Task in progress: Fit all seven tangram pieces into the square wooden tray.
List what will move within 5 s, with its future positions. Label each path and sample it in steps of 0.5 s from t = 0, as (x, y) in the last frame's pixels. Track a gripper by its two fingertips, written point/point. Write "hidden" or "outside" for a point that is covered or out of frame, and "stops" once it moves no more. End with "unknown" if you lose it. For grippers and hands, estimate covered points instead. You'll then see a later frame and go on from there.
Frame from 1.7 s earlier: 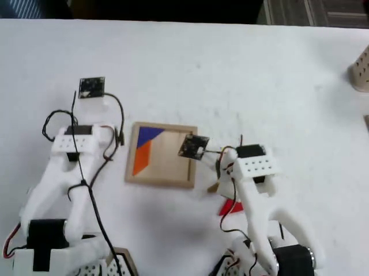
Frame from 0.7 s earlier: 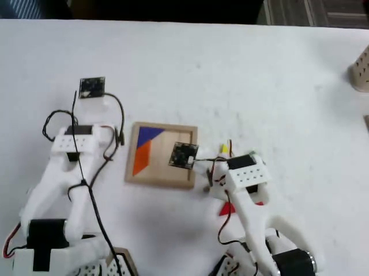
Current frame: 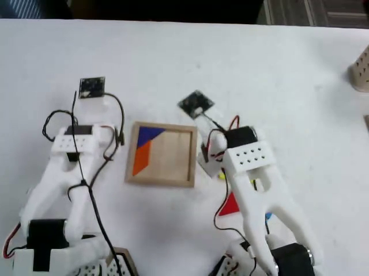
small brown triangle: hidden hidden hidden hidden hidden (168, 149) hidden hidden hidden hidden (157, 159)
left gripper: (102, 140)/(107, 140) (100, 140)/(105, 140) (99, 140)/(104, 140) (107, 141)/(112, 141) (121, 141)/(126, 142) (137, 143)/(142, 144) (156, 146)/(161, 147) (164, 141)/(169, 143) (173, 145)/(178, 147) (167, 144)/(171, 145) (159, 142)/(164, 143)
right gripper: (200, 163)/(209, 156) (179, 158)/(190, 155) (167, 153)/(177, 151) (190, 162)/(201, 160) (233, 181)/(245, 179) (260, 194)/(273, 193) (263, 198)/(276, 198) stops

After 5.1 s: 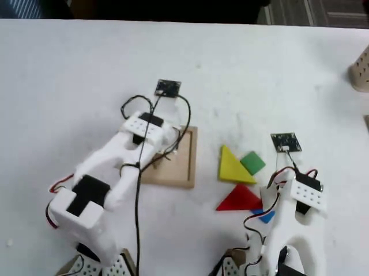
small brown triangle: (157, 159) hidden hidden hidden hidden (152, 150) stops
large yellow triangle: (233, 168) (233, 168) (233, 168) (233, 168) (233, 168) (233, 168) (233, 168) (233, 168) (232, 169) (230, 170) (226, 173)
left gripper: (157, 141)/(162, 143) (158, 145)/(162, 146) (158, 148)/(163, 149) (157, 146)/(161, 148) (136, 137)/(141, 138) (116, 129)/(121, 129) stops
right gripper: (262, 201)/(275, 200) (262, 201)/(275, 200) (262, 201)/(275, 200) (262, 201)/(275, 200) (262, 200)/(275, 199) (261, 193)/(274, 192) (259, 177)/(272, 175) (245, 165)/(258, 159) (241, 164)/(256, 154) (240, 172)/(255, 159) (240, 176)/(254, 162)

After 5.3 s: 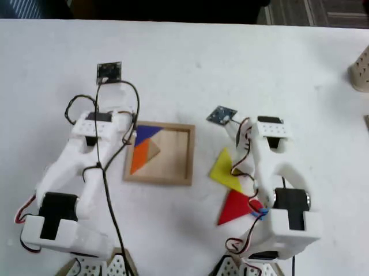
green square: hidden (246, 169) hidden hidden hidden (175, 145) (175, 145) hidden hidden hidden hidden
left gripper: (116, 131)/(121, 131) (110, 129)/(115, 129) (105, 129)/(110, 129) (104, 129)/(108, 129) (103, 128)/(108, 128) (103, 127)/(108, 127) (120, 130)/(125, 130) (165, 147)/(170, 148) (166, 147)/(170, 149) (167, 148)/(171, 149) (160, 144)/(164, 145)
right gripper: (240, 176)/(254, 162) (240, 175)/(253, 162) (208, 162)/(221, 150) (162, 159)/(176, 147) (163, 153)/(178, 140) (206, 141)/(221, 131) (245, 153)/(262, 150) (255, 170)/(271, 167) stops

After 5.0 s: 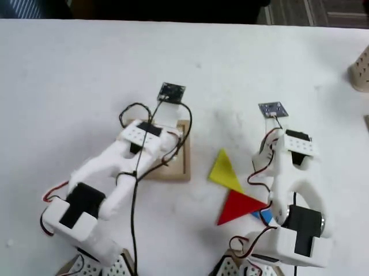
small blue triangle: (264, 214) (264, 214) (264, 214) (264, 214) (264, 214) (264, 214) (263, 225) (262, 228) stops
left gripper: (160, 144)/(164, 145) (152, 137)/(156, 139) (98, 125)/(103, 124) (91, 124)/(95, 122) (93, 123)/(98, 122) (97, 125)/(102, 124) (99, 128)/(104, 127) stops
right gripper: (255, 170)/(271, 167) (255, 170)/(271, 167) (255, 170)/(271, 167) (258, 171)/(274, 169) (264, 178)/(281, 177) (257, 193)/(274, 192) (257, 211)/(273, 209) (263, 219)/(277, 213) (266, 222)/(280, 219) (269, 225)/(282, 226) (275, 225)/(288, 227)

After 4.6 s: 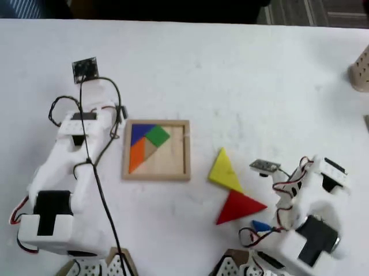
small blue triangle: (262, 228) (262, 228) (262, 228) (261, 226) hidden hidden hidden hidden hidden (258, 185) hidden
large red triangle: (239, 207) (239, 207) (239, 207) (239, 207) (238, 207) (236, 208) (234, 207) (230, 194) (227, 181) (225, 174) (225, 174)
large yellow triangle: (225, 173) (225, 173) (225, 173) (225, 173) (225, 173) (225, 173) (225, 171) (221, 163) (218, 155) (216, 151) (216, 151)
right gripper: (269, 225)/(283, 227) (276, 225)/(289, 227) (283, 224)/(295, 228) (268, 224)/(281, 224) (266, 214)/(280, 210) (260, 205)/(274, 199) (252, 197)/(266, 189) (243, 186)/(257, 178) (233, 175)/(248, 167) (230, 166)/(245, 157) (250, 189)/(265, 183)

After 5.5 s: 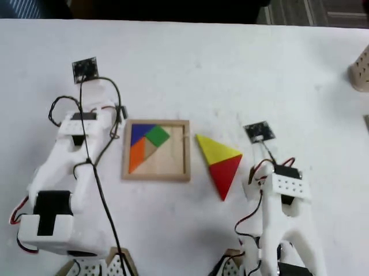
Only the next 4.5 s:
small blue triangle: hidden hidden (261, 192) (261, 194) (261, 197) hidden hidden (270, 188) hidden hidden
right gripper: (246, 192)/(261, 188) (241, 192)/(257, 186) (241, 187)/(256, 181) (248, 181)/(263, 176) (253, 178)/(269, 174) (248, 189)/(264, 184) (244, 195)/(260, 190) (247, 181)/(263, 177) (250, 167)/(266, 164) (251, 161)/(268, 159)

